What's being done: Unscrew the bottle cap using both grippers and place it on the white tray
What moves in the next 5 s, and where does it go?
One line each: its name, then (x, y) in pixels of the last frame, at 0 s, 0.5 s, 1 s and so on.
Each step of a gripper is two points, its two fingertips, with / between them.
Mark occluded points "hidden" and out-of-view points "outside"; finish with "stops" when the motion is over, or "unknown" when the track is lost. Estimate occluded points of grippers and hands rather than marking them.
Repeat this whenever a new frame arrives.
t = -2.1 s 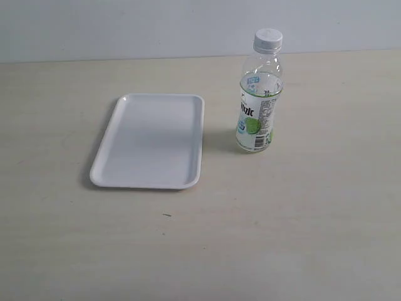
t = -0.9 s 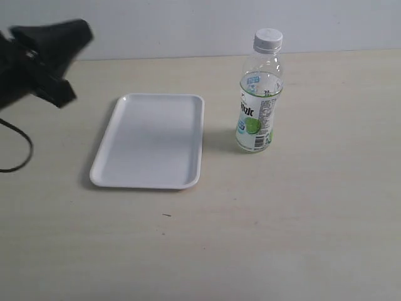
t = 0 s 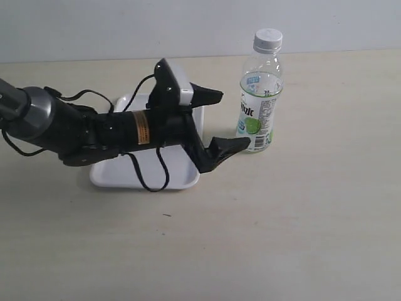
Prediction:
clear plastic bottle with lime label: (260, 97) (260, 97) (260, 97) (264, 98) (270, 102) stops
white bottle cap: (268, 39) (268, 39) (269, 39) (272, 41) (283, 47) (292, 51) stops
robot's left gripper: (224, 97)/(249, 142) (229, 97)/(262, 131) (248, 102)/(278, 138) (265, 103)/(290, 132) (269, 106)/(287, 130) (266, 109)/(282, 135) stops
robot's right gripper: outside outside outside outside outside outside outside outside (290, 8)/(300, 6) (264, 48)/(301, 37) (271, 54)/(307, 42)

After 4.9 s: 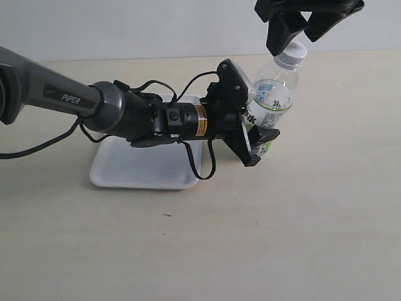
white bottle cap: (291, 53) (291, 54) (291, 55) (291, 55) (284, 56) (280, 56) (280, 56) (283, 56) stops
robot's right gripper: (268, 51)/(305, 39) (272, 57)/(306, 44) (269, 65)/(302, 52) (271, 64)/(296, 55) (268, 67)/(289, 54) (268, 70)/(281, 52) (278, 74)/(277, 50) (289, 73)/(269, 50) (293, 70)/(266, 52) (293, 77)/(263, 40) (258, 68)/(289, 47)

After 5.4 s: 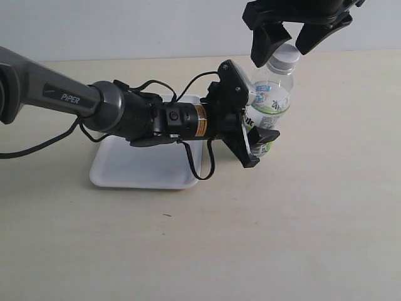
clear plastic bottle with lime label: (269, 106) (269, 106) (269, 106) (268, 106) (267, 106) (267, 105) (267, 104) (267, 104) (261, 103) (258, 102) (256, 101)
white bottle cap: (284, 56) (284, 56) (283, 56) (282, 56) (281, 55) (282, 51) (284, 44) (286, 19) hidden hidden hidden
robot's left gripper: (267, 110)/(282, 137) (267, 110)/(282, 137) (267, 110)/(282, 137) (267, 110)/(282, 137) (267, 110)/(282, 137) (266, 110)/(282, 137) (266, 110)/(282, 137) (266, 111)/(282, 137) (263, 113)/(282, 133) (262, 112)/(284, 135) (245, 108)/(269, 136)
robot's right gripper: (253, 62)/(295, 53) (254, 61)/(294, 53) (261, 64)/(288, 58) (265, 69)/(283, 54) (272, 73)/(275, 50) (284, 73)/(264, 49) (288, 70)/(261, 51) (291, 32)/(267, 1) (284, 16)/outside (282, 15)/outside (280, 15)/outside

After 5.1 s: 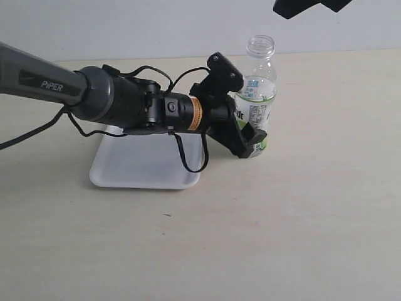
white bottle cap: hidden hidden hidden (174, 44) hidden hidden hidden hidden (149, 154) stops
robot's left gripper: (243, 108)/(268, 136) (236, 126)/(260, 156) (200, 117)/(214, 131) (128, 92)/(129, 92) (64, 81)/(64, 81) (62, 80)/(63, 80) (62, 80)/(63, 80) (63, 79)/(63, 79) (63, 79)/(63, 79) (65, 77)/(66, 77) (74, 72)/(75, 72)
robot's right gripper: (277, 15)/outside (274, 14)/outside outside (188, 15)/outside (137, 90)/(154, 71) (133, 131)/(150, 115) (139, 154)/(154, 140) (138, 160)/(154, 145) (131, 164)/(158, 141) (102, 42)/(143, 21) (160, 39)/(161, 39)

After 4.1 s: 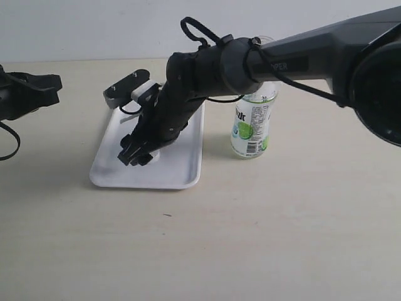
robot's left gripper: (63, 79)/(63, 79) (65, 76)/(66, 76) (74, 73)/(75, 73) (77, 67)/(77, 67) stops
robot's right gripper: (129, 159)/(157, 136) (107, 19)/outside (169, 31)/(169, 31) outside (315, 10)/(315, 10) (336, 1)/(336, 1) outside outside outside outside outside

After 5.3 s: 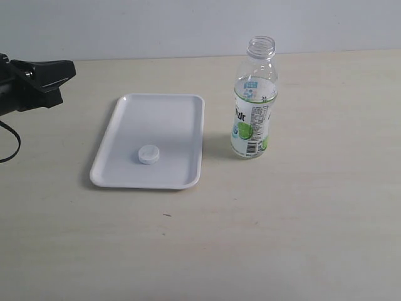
robot's left gripper: (77, 66)/(77, 66) (60, 52)/(61, 52) outside outside outside outside outside outside stops

